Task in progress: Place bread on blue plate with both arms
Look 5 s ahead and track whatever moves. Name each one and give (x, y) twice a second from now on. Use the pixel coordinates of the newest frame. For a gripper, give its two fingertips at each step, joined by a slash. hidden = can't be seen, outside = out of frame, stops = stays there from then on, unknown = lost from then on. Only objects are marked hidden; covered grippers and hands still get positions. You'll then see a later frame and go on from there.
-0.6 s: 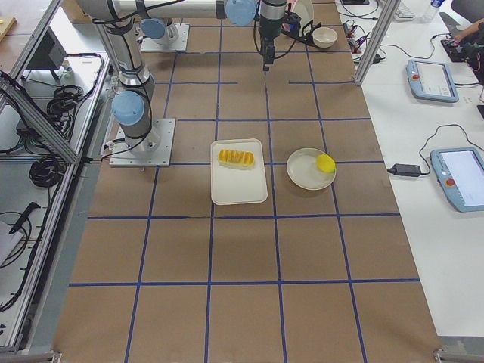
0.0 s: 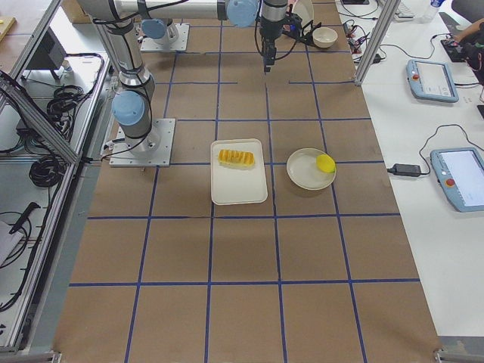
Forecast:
yellow ridged bread: (236, 157) (236, 157) (236, 157) (236, 157) (236, 157) (235, 157) (233, 157) (233, 157) (233, 157) (233, 154) (239, 130)
blue plate: (271, 11) hidden hidden hidden (271, 11) (272, 10) (272, 9) (271, 3) (265, 1) (257, 2) (260, 28)
robot's left gripper: outside outside outside outside outside (274, 4)/(275, 6) (277, 1)/(277, 1) outside outside outside (261, 11)/(261, 12)
robot's right gripper: (264, 56)/(267, 71) (264, 57)/(267, 72) (264, 61)/(266, 76) (270, 111)/(268, 128) (258, 142)/(256, 159) (249, 149)/(248, 165) (244, 147)/(242, 163) (239, 147)/(236, 163) (238, 148)/(235, 163) (237, 154)/(236, 163) (242, 147)/(241, 149)

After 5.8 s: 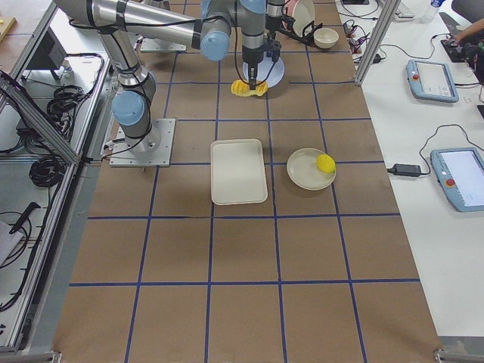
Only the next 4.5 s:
yellow ridged bread: (250, 88) (258, 74) (265, 63) (267, 63) (262, 69) (259, 72) stops
robot's left gripper: (269, 55)/(269, 56) (275, 44)/(274, 48) (267, 10)/(268, 18) outside outside stops
robot's right gripper: (253, 88)/(253, 89) (259, 73)/(259, 74) (269, 59)/(270, 61) (269, 63)/(269, 64) (263, 69)/(264, 70) (260, 66)/(264, 74) (262, 60)/(268, 71) (283, 52)/(290, 61) (295, 52)/(299, 65) (276, 44)/(278, 57)

